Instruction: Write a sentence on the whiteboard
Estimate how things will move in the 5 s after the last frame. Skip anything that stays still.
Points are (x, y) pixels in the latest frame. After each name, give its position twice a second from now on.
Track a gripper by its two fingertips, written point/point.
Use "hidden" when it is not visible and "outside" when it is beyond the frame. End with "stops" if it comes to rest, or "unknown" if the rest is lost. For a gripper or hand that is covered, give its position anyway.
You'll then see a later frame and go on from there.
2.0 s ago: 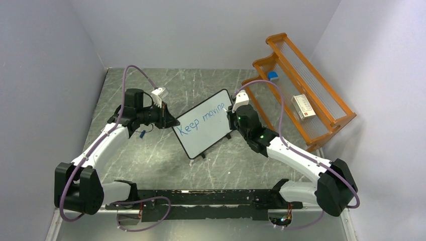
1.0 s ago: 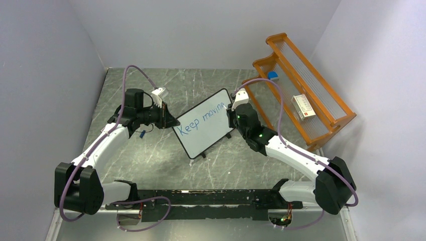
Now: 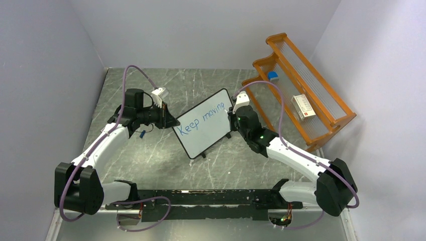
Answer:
white marker pen: (230, 113) (230, 115) (230, 116) (228, 120) (222, 132) (215, 142) (208, 144) (206, 143) stops
robot's right gripper: (230, 116)/(231, 116) (230, 118)/(231, 117) (229, 117)/(231, 117) (229, 119)/(231, 119) (220, 132)/(222, 131) (213, 143)/(214, 142) (208, 143)/(209, 142) stops

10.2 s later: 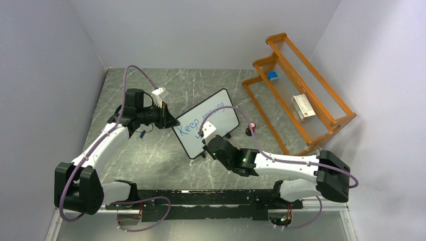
white marker pen: (205, 142) (205, 142) (206, 141) (206, 141) (208, 140) (206, 138) (207, 137) stops

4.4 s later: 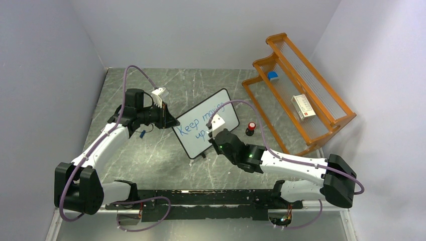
robot's right gripper: (213, 138)/(215, 137) (212, 136)/(213, 135) (212, 137)/(214, 136) (214, 138)/(215, 137) (214, 134)/(216, 133) (214, 134)/(216, 133) (216, 136)/(218, 135) (216, 134)/(218, 133) (215, 131)/(217, 130) stops

